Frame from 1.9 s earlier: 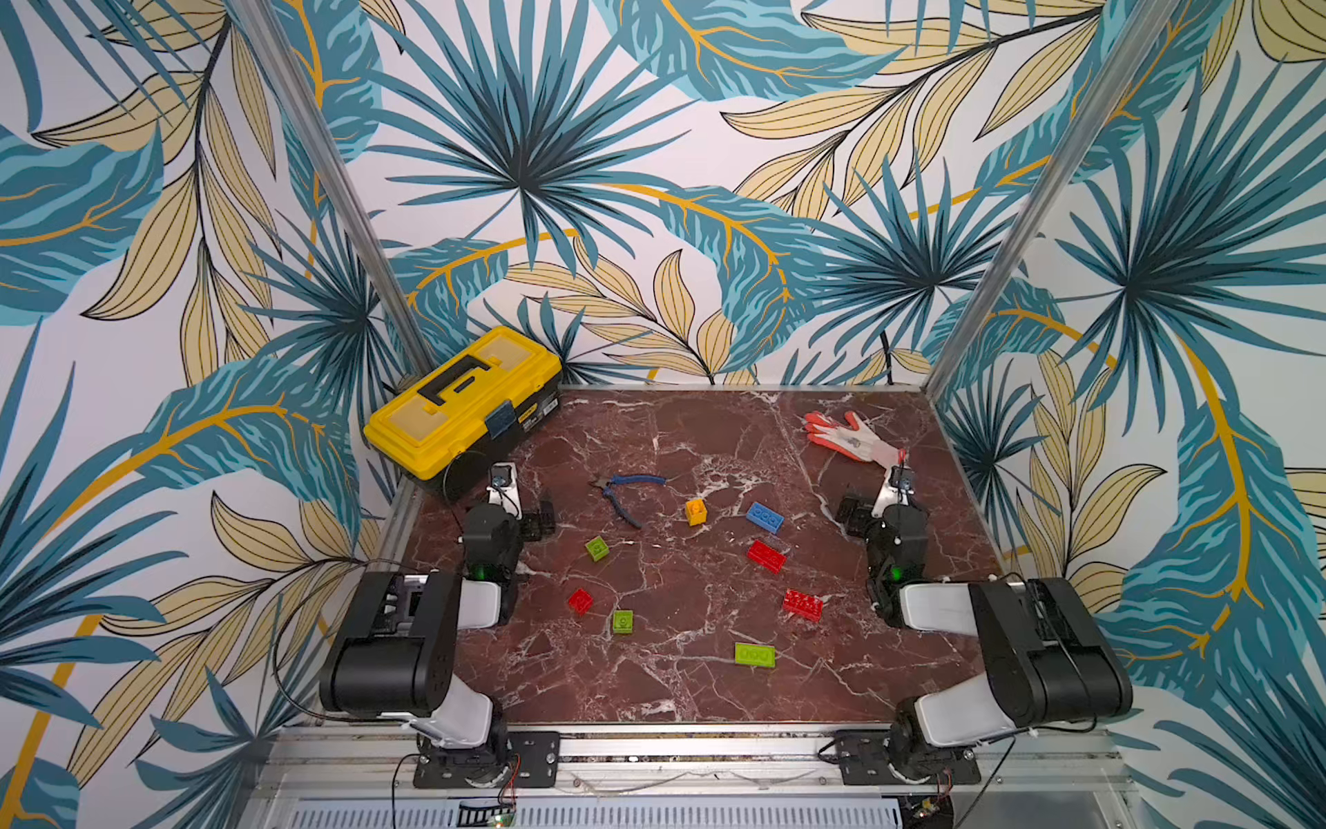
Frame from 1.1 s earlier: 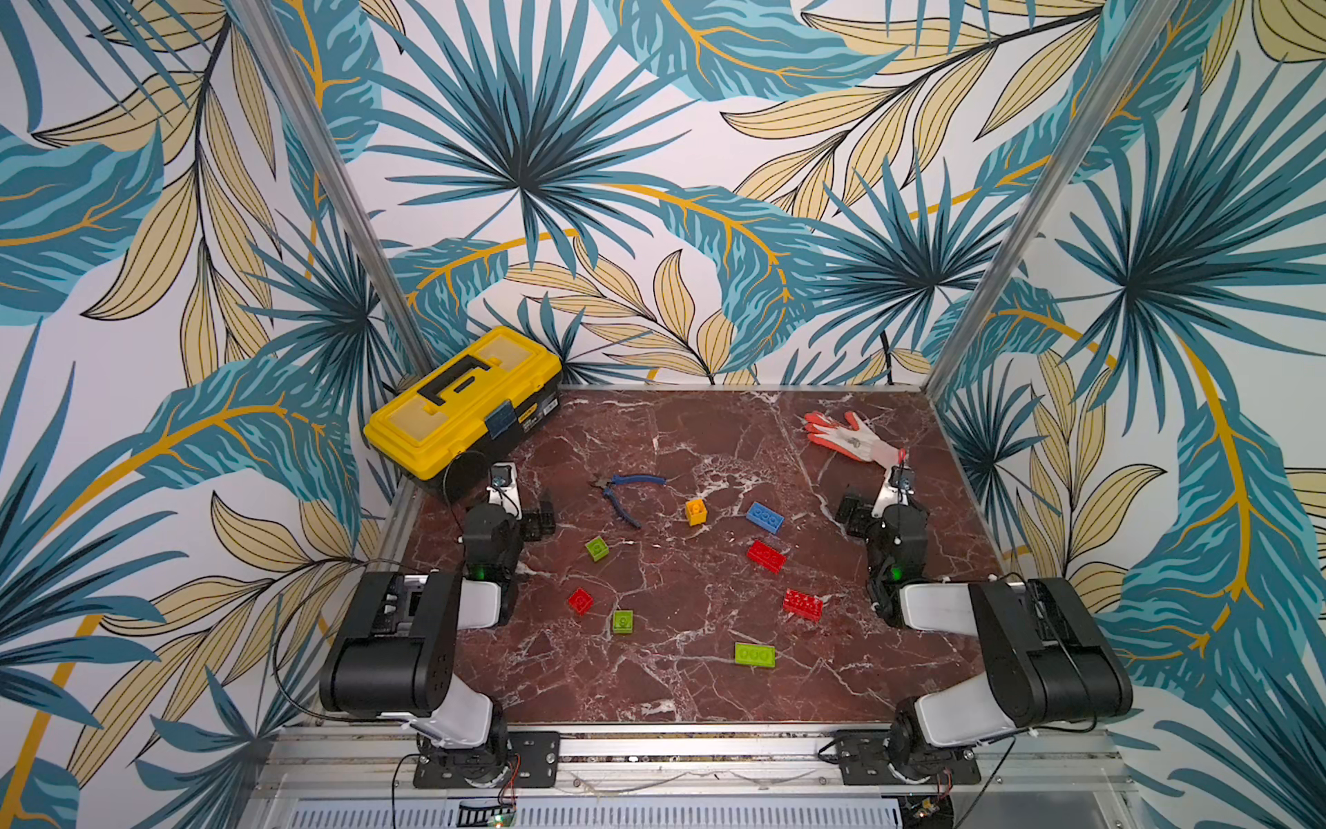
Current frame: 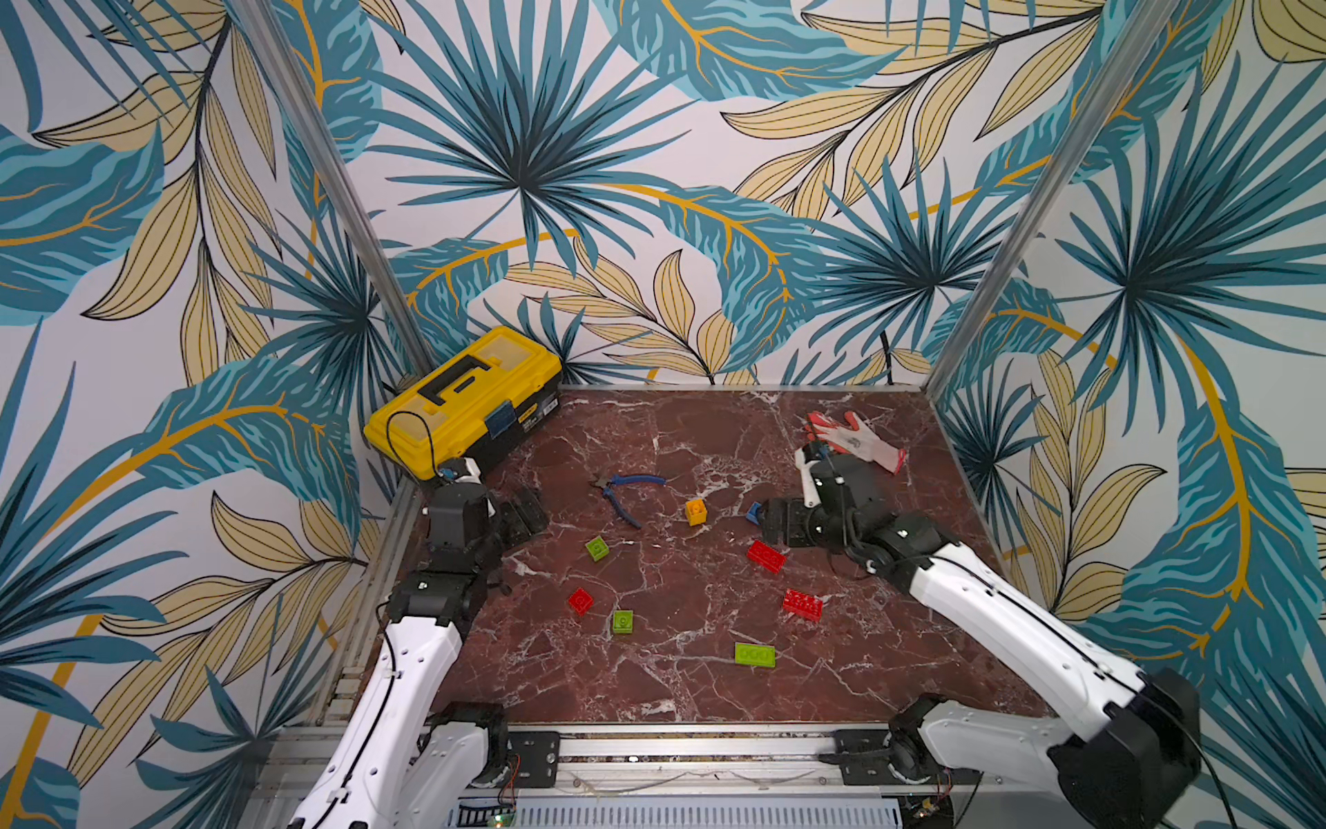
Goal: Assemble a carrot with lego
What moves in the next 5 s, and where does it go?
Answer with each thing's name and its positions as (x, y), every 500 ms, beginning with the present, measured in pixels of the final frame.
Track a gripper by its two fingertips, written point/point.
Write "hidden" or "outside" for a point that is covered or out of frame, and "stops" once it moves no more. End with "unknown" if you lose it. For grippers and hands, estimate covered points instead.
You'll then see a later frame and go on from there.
orange lego brick: (694, 512) (694, 512) (696, 513) (699, 518) hidden hidden hidden hidden (688, 591) stops
left gripper: (545, 520)/(535, 495) (582, 547)/(570, 524) (587, 549)/(574, 524) (588, 549)/(576, 524) (590, 549)/(577, 524) (590, 549)/(578, 524) (590, 549)/(578, 524) (596, 552)/(583, 528) (600, 553)/(587, 530) (602, 552)/(589, 529) (611, 558)/(598, 536)
right gripper: (760, 537)/(762, 506) (698, 522)/(694, 495) (689, 519)/(705, 508) (689, 522)/(711, 515) (682, 566)/(705, 557) (677, 596)/(700, 586) (677, 601)/(702, 592) (722, 581)/(747, 570) (751, 567)/(775, 554) (753, 564)/(773, 551) (735, 566)/(754, 553)

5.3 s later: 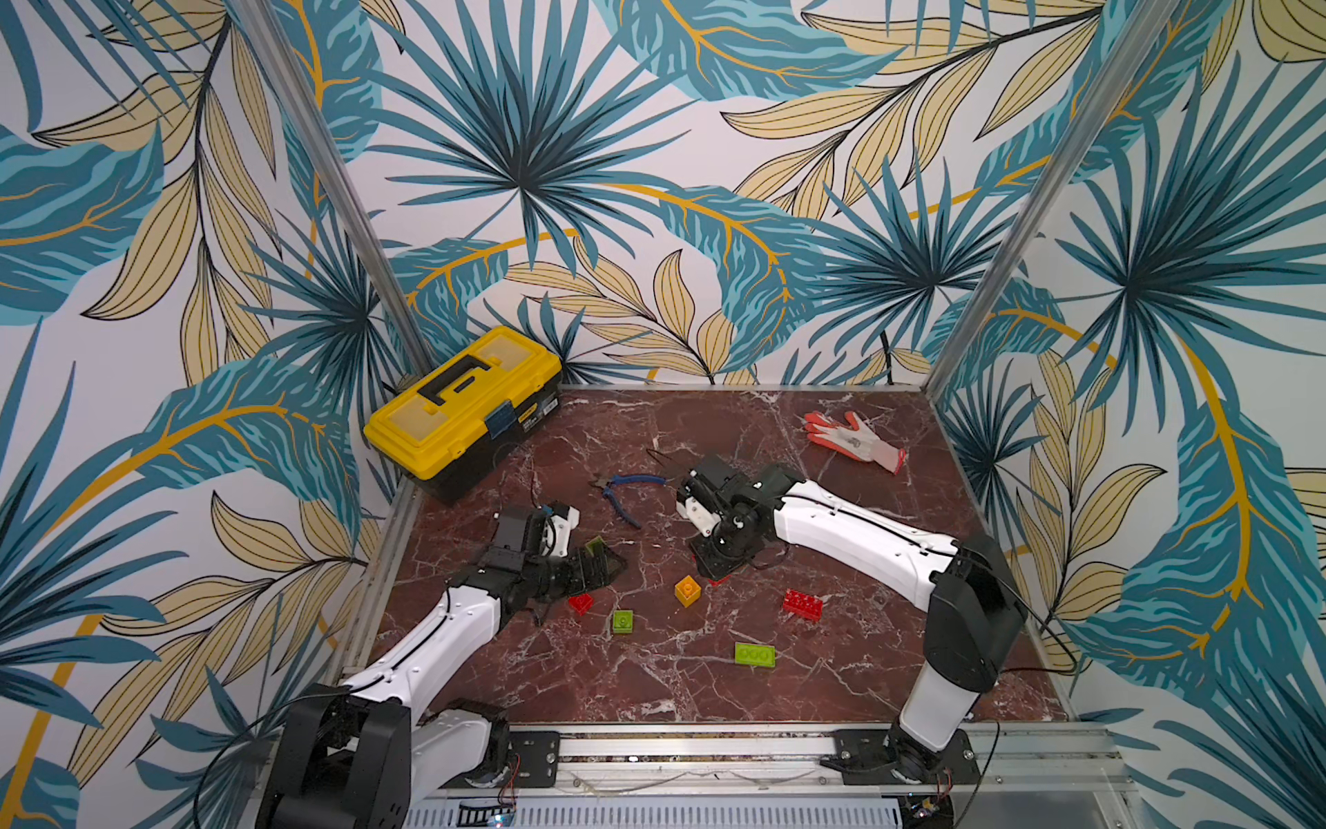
left gripper: (624, 570)/(611, 547) (628, 573)/(615, 551) (630, 574)/(617, 553) (630, 574)/(617, 553) (630, 574)/(617, 553) (629, 572)/(617, 552) (628, 568)/(616, 548) (636, 571)/(624, 551) (642, 570)/(629, 550) (656, 564)/(644, 544) (675, 557)/(663, 536)
right gripper: (704, 574)/(723, 560) (690, 586)/(709, 571) (682, 593)/(700, 578) (682, 594)/(700, 579) (680, 596)/(699, 581) (679, 594)/(699, 581) (681, 587)/(702, 577) (683, 588)/(704, 576) (687, 577)/(709, 565) (715, 554)/(737, 542) (753, 528)/(773, 515)

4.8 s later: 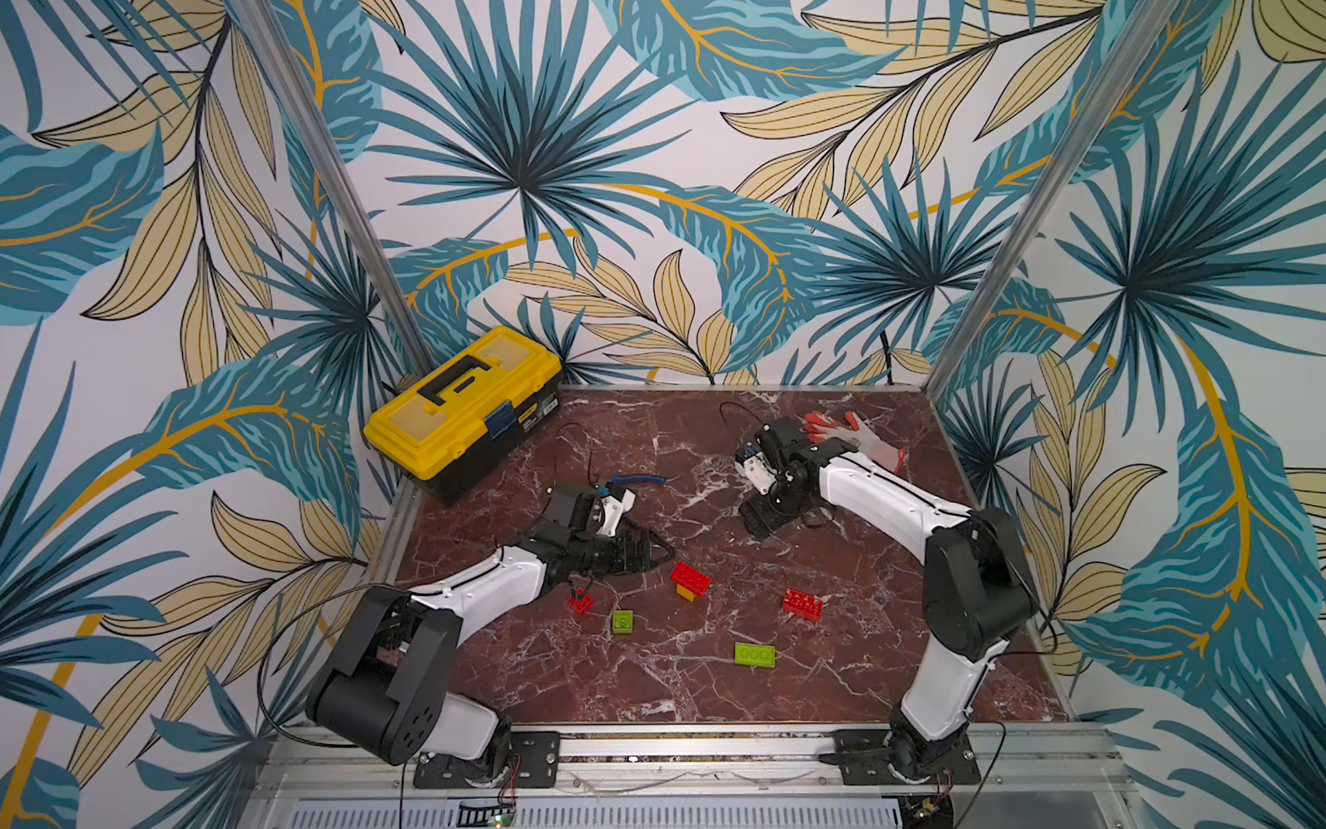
blue lego brick: hidden (765, 516) (763, 522) (730, 538) (693, 560) (690, 569) (690, 571) (690, 572) (690, 572) hidden hidden
right gripper: (752, 533)/(773, 518) (754, 522)/(773, 510) (754, 526)/(771, 513) (722, 542)/(740, 530) (685, 562)/(703, 552) (682, 571)/(700, 561) (682, 575)/(700, 565) stops

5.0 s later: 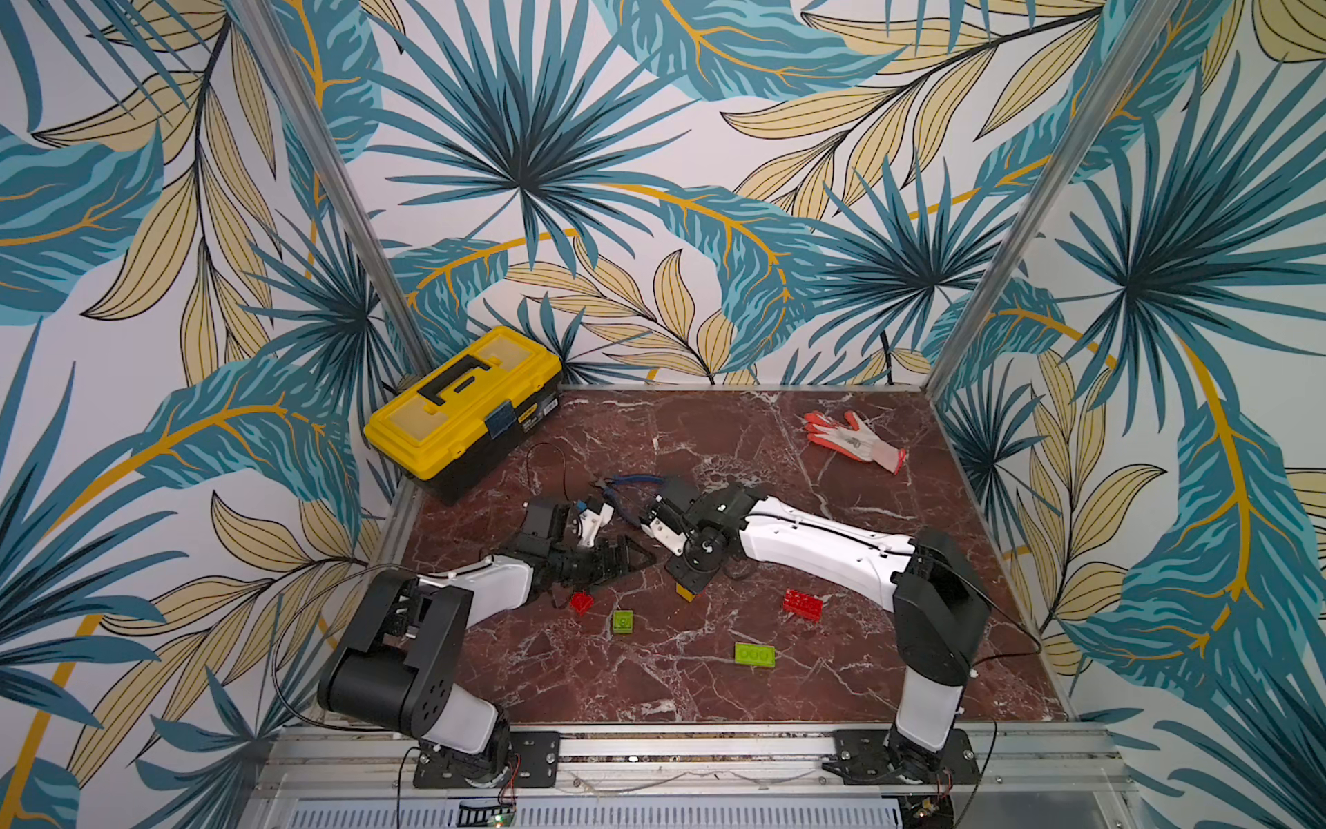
long red lego brick: (800, 603) (800, 603) (800, 603) hidden hidden hidden hidden (713, 541) (684, 560) (689, 565) (694, 570)
right gripper: (682, 584)/(700, 574) (682, 584)/(700, 574) (684, 587)/(704, 576) (777, 619)/(799, 604) (796, 621)/(817, 607) (796, 616)/(814, 603) (793, 607)/(812, 595) (706, 547)/(725, 535) (677, 568)/(696, 553) stops

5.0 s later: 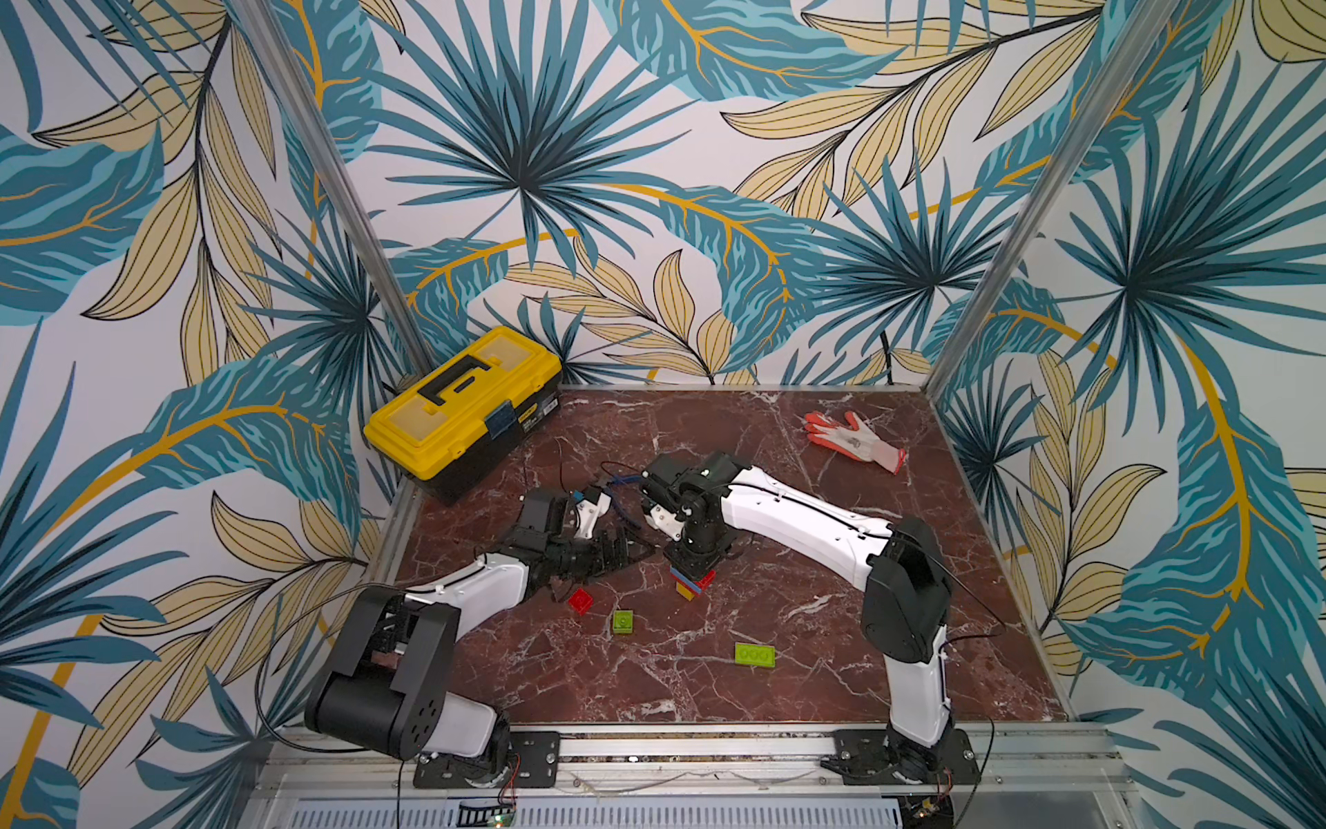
left gripper: (655, 551)/(642, 533) (656, 556)/(644, 538) (657, 560)/(645, 541) (659, 560)/(646, 541) (659, 560)/(646, 541) (657, 560)/(645, 541) (654, 560)/(642, 541) (642, 553)/(630, 533) (590, 547)/(577, 525) (539, 541)/(524, 518) (541, 541)/(526, 518)
right gripper: (684, 576)/(702, 562) (682, 575)/(701, 560) (682, 574)/(700, 560) (682, 574)/(700, 560) (682, 576)/(700, 561) (682, 576)/(700, 562) (680, 577)/(700, 564) (669, 568)/(692, 555) (625, 562)/(648, 551) (580, 555)/(605, 547) (582, 558)/(607, 547)

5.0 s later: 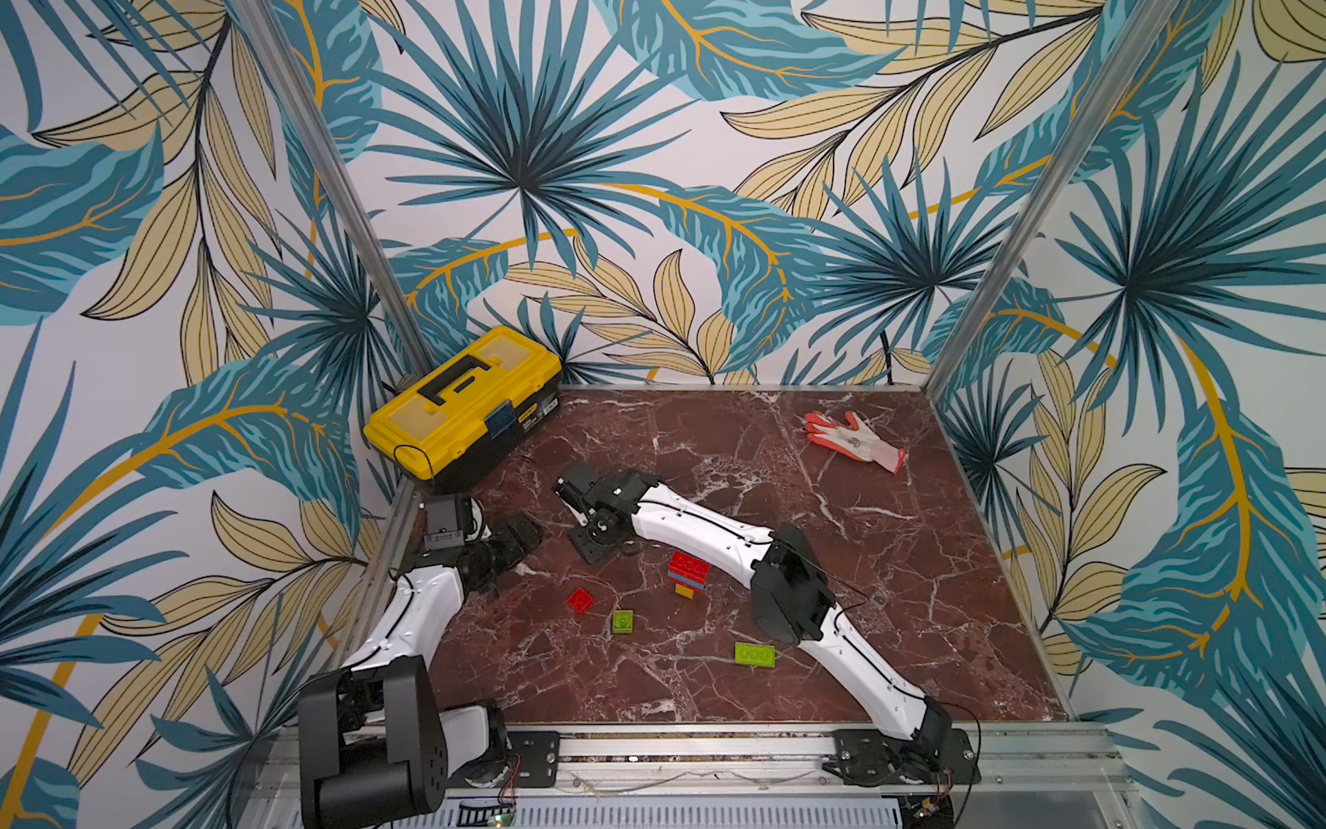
left gripper: (541, 541)/(526, 518) (541, 541)/(526, 518) (541, 541)/(526, 518) (549, 536)/(535, 515) (588, 539)/(574, 519) (635, 544)/(621, 525) (664, 547)/(650, 528) (667, 549)/(652, 530) (670, 553)/(656, 534) stops
right gripper: (582, 558)/(607, 547) (586, 560)/(609, 549) (586, 561)/(607, 551) (605, 548)/(625, 538) (635, 551)/(655, 542) (667, 559)/(687, 550) (689, 568)/(709, 560) stops

